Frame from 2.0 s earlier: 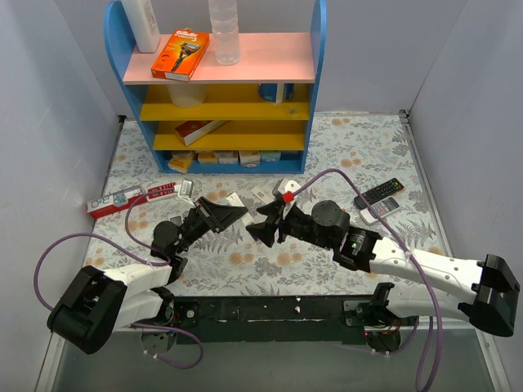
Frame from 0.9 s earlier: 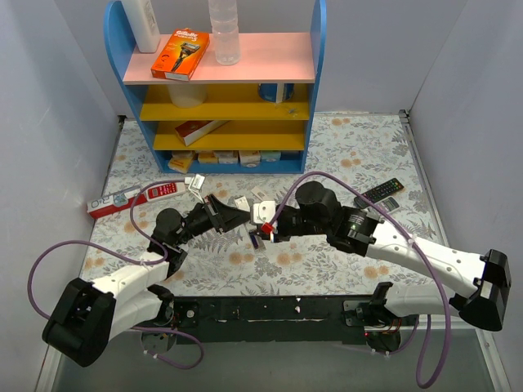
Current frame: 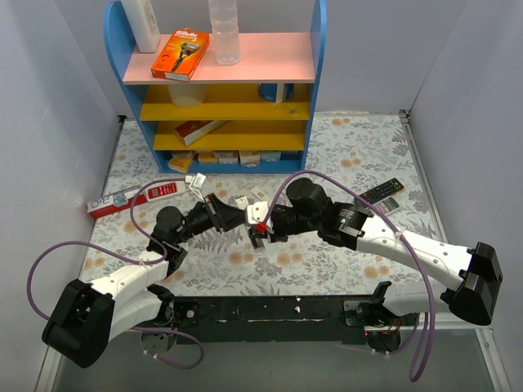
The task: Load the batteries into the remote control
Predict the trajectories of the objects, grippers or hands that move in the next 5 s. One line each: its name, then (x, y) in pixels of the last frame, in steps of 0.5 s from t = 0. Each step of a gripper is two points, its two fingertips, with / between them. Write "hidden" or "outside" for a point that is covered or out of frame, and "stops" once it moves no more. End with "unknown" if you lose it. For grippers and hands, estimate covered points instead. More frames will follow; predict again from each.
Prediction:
slim white remote control: (250, 223) (248, 221) (245, 216) (243, 217) (240, 220) (239, 221) (239, 222) (239, 223) stops
robot's left gripper: (253, 213)/(254, 214) (250, 211)/(251, 211) (248, 206)/(249, 207) (245, 206)/(247, 207) (241, 208)/(243, 209) (240, 211)/(243, 211) (240, 212)/(243, 213) stops
robot's right gripper: (248, 235)/(248, 232) (246, 233)/(245, 232) (244, 240)/(244, 240) (248, 248)/(247, 235) (288, 203)/(302, 191) (330, 216)/(341, 215) (334, 223)/(342, 222) (333, 228)/(342, 227) (335, 234)/(342, 233) (338, 236)/(339, 236) (321, 235)/(321, 235)

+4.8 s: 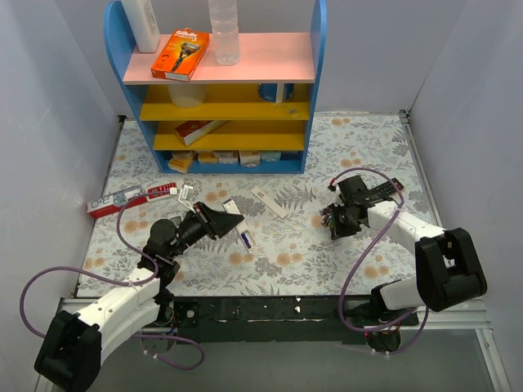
purple and blue battery: hidden (276, 225) (265, 231) (250, 237) (249, 237) (248, 236) stops
robot's right gripper: (333, 236)/(333, 236) (288, 230)/(288, 230) (259, 241)/(259, 241) (254, 242)/(254, 242) (253, 242)/(253, 242) (250, 241)/(251, 240) (249, 240)/(250, 239) (253, 242)/(253, 242) (254, 239)/(254, 239) stops

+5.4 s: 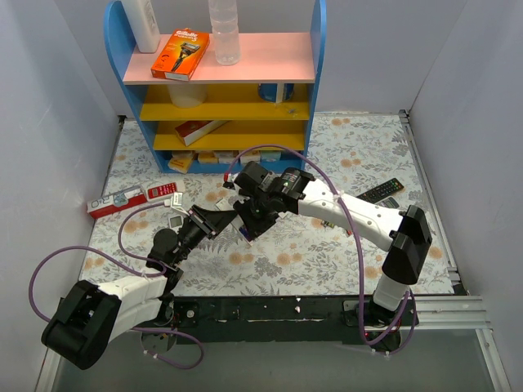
robot's right gripper: (250, 237)/(253, 235) (246, 238)/(252, 233) (245, 234)/(253, 228) (246, 232)/(258, 222) (255, 230)/(260, 220) (263, 245)/(263, 234) (260, 247)/(259, 238) (258, 249)/(257, 242) (257, 251)/(256, 245) (256, 249)/(255, 243) (257, 249)/(255, 239)

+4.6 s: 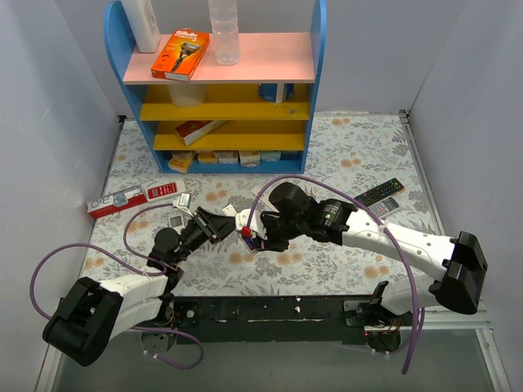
robot's right gripper: (256, 249)/(255, 242) (256, 248)/(255, 238) (255, 247)/(255, 240) (255, 246)/(255, 243) (254, 245)/(253, 241) (253, 242)/(253, 240) (249, 239)/(249, 239) (248, 231)/(249, 229) (261, 223)/(275, 209) (247, 235)/(258, 224) (240, 238)/(245, 232)

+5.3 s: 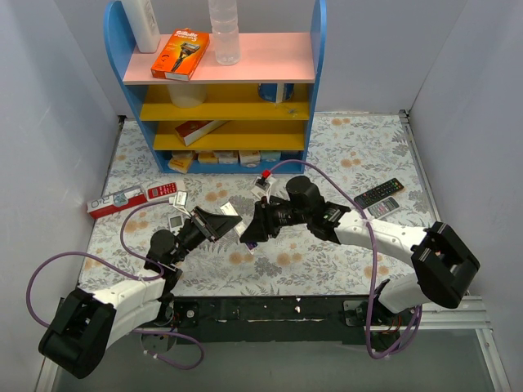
slim white remote control: (239, 228) (239, 229) (238, 230) (237, 230) (244, 234) (260, 243) (264, 247) stops
purple and blue battery: (248, 243) (247, 243) (246, 243) hidden hidden hidden (276, 252) stops
purple and blue battery: (251, 241) (250, 241) (249, 242) hidden hidden hidden (278, 250) stops
robot's left gripper: (240, 217)/(241, 216) (240, 218)/(240, 217) (237, 222)/(239, 220) (235, 222)/(237, 220) (231, 218)/(239, 211) (200, 191)/(218, 184) (176, 185)/(204, 182) (176, 188)/(205, 186) stops
robot's right gripper: (240, 239)/(243, 235) (240, 241)/(249, 232) (231, 231)/(245, 217) (235, 237)/(244, 227) (246, 236)/(250, 230) (271, 247)/(275, 241) (269, 252)/(270, 245) (255, 234)/(262, 216) (264, 205)/(273, 195) (262, 207)/(271, 198) (263, 203)/(267, 199)

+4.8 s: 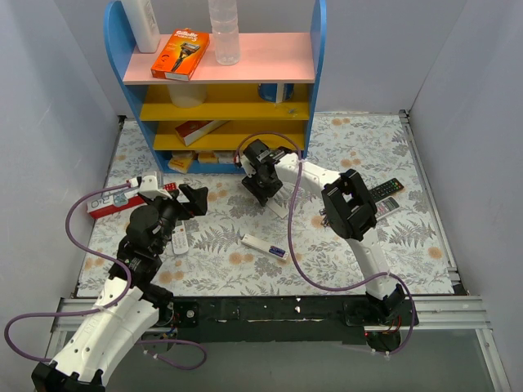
white battery cover: (270, 203) (282, 218) (291, 230) (287, 244) (287, 247) (288, 246) (289, 245) (291, 242) (281, 240) (267, 247) (267, 248)
robot's right gripper: (262, 204)/(270, 197) (271, 211)/(275, 207) (284, 231)/(288, 226) (279, 232)/(280, 231) (280, 247)/(288, 236) (278, 249)/(288, 236) (282, 246)/(287, 240) (285, 242)/(289, 237) (274, 239)/(279, 234) (260, 245)/(265, 240) (261, 247)/(266, 243)

